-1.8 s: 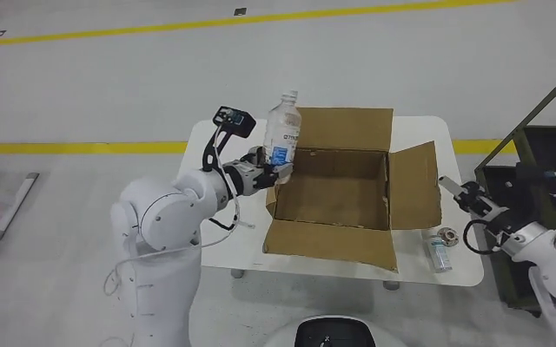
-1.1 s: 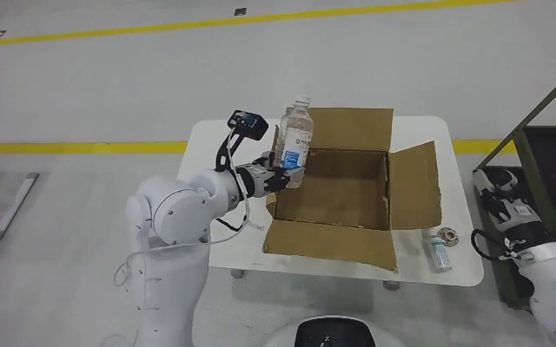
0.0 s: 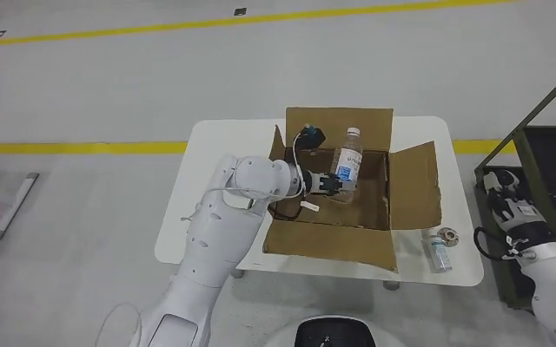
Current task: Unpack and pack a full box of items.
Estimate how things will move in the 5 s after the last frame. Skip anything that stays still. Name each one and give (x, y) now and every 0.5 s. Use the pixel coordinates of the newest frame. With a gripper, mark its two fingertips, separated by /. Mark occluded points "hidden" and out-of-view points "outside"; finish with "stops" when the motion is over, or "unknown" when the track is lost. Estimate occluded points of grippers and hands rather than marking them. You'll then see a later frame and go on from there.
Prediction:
clear water bottle: (347, 166) (330, 181) (325, 194) (325, 205) (327, 206) (326, 205) (325, 205) (324, 206) (320, 210) (317, 215) (317, 217)
cardboard box: (335, 190) (335, 190) (335, 190) (335, 190) (335, 190) (335, 190) (334, 191) (332, 192) (329, 196) (327, 200) (327, 200)
robot's left gripper: (332, 186)/(355, 187) (319, 201)/(342, 197) (308, 215)/(332, 210) (298, 201)/(345, 196) (302, 161)/(354, 172) (261, 169)/(310, 171) (247, 167)/(297, 167) (243, 185)/(290, 182) (262, 195)/(281, 191) (267, 209)/(273, 208) (250, 202)/(293, 193)
robot's right gripper: (485, 172)/(485, 172) (468, 171)/(468, 171) (468, 170)/(469, 170) (462, 172)/(471, 174) (452, 174)/(468, 184) (426, 182)/(438, 190) (425, 185)/(425, 186) (423, 186)/(423, 186) (418, 192)/(418, 192) (414, 195)/(415, 195) (424, 192)/(467, 197)

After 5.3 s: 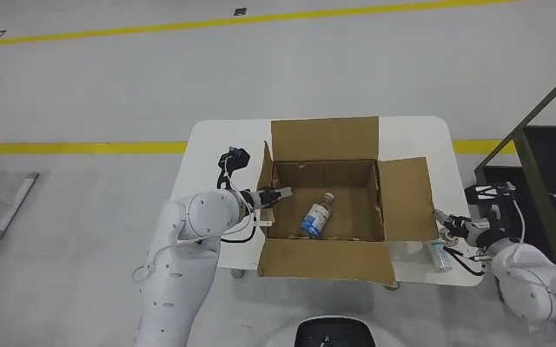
clear water bottle: (317, 217) (317, 217) (317, 217) (317, 217) (317, 217) (317, 217) (317, 217) (317, 217) (317, 217) (312, 217) (301, 216)
small spray bottle: (439, 252) (439, 252) (439, 252) (438, 252) (435, 251) (418, 235) (392, 208) (366, 192) (341, 211) (328, 216) (318, 224)
robot's left gripper: (249, 200)/(293, 191) (249, 200)/(293, 191) (249, 200)/(293, 191) (249, 200)/(293, 191) (249, 200)/(293, 191) (249, 200)/(293, 191) (249, 200)/(293, 191) (249, 200)/(293, 191) (235, 199)/(279, 186) stops
robot's right gripper: (430, 213)/(489, 209) (441, 216)/(501, 216) (423, 235)/(478, 232) (417, 242)/(453, 239) (416, 245)/(441, 242) (422, 233)/(435, 233) (450, 164)/(458, 167) (347, 186)/(356, 187) (333, 209)/(344, 210) (317, 219)/(332, 218) (310, 210)/(349, 205)

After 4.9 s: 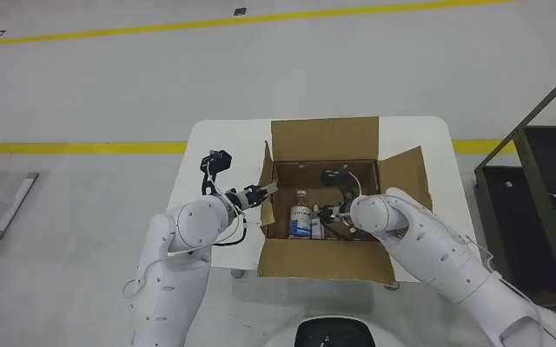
round metal flange: hidden (447, 237) (447, 237) (447, 237) (449, 231) (454, 202) (460, 173) (394, 173) (346, 200) (342, 211) (341, 212)
robot's right gripper: (307, 215)/(342, 211) (403, 170)/(434, 168) (515, 216)/(518, 216) (443, 232)/(478, 228) (439, 234)/(465, 230) (442, 235)/(454, 234) (456, 183)/(461, 184) (384, 167)/(388, 166) (340, 203)/(344, 202) (328, 204)/(351, 195) (406, 146)/(453, 138)

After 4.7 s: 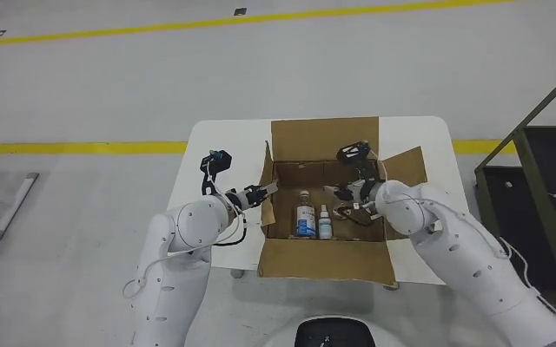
robot's left gripper: (235, 199)/(279, 186) (235, 199)/(279, 186) (235, 199)/(278, 186) (236, 199)/(279, 186) (219, 186)/(244, 176) (273, 192)/(273, 192) (296, 201)/(296, 201) (284, 199)/(304, 200) (267, 197)/(310, 197) (255, 195)/(297, 192) (241, 195)/(284, 193)
robot's right gripper: (322, 191)/(359, 177) (495, 149)/(522, 156) (408, 175)/(408, 175) (352, 209)/(352, 209) (369, 185)/(369, 185) (420, 160)/(420, 160) (437, 142)/(437, 142) (390, 132)/(390, 133) (368, 132)/(368, 132) (370, 137)/(370, 137) (361, 175)/(362, 175)

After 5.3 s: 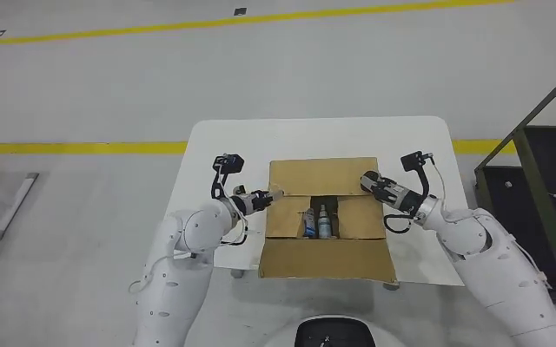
robot's left gripper: (242, 194)/(285, 194) (214, 209)/(259, 213) (212, 239)/(254, 259) (234, 231)/(274, 258) (237, 207)/(281, 224) (237, 206)/(280, 214) (220, 202)/(265, 203) (216, 204)/(261, 206) (227, 204)/(268, 224) (232, 195)/(275, 208) (222, 194)/(265, 196)
robot's right gripper: (359, 178)/(359, 178) (362, 177)/(362, 177) (360, 178)/(361, 178) (358, 179)/(358, 179) (369, 159)/(369, 159) (349, 178)/(349, 177) (336, 187)/(337, 187) (338, 183)/(338, 183) (339, 187)/(340, 187) stops

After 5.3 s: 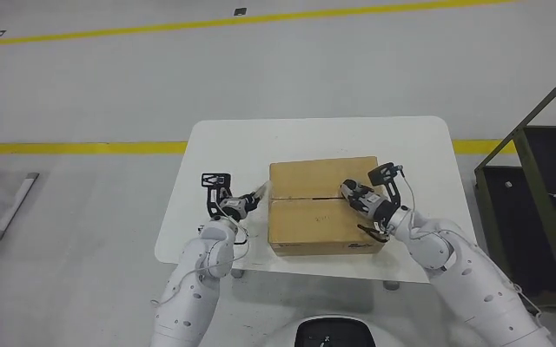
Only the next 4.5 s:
robot's left gripper: (226, 188)/(268, 189) (239, 171)/(282, 175) (281, 151)/(328, 171) (335, 140)/(383, 173) (278, 141)/(329, 163) (212, 170)/(265, 176) stops
robot's right gripper: (339, 186)/(339, 185) (347, 174)/(347, 174) (413, 150)/(413, 150) (442, 155)/(443, 155) (432, 143)/(415, 168) (420, 142)/(408, 170) (362, 159)/(382, 179) (345, 180)/(357, 190) (335, 181)/(336, 181) (361, 166)/(361, 166)

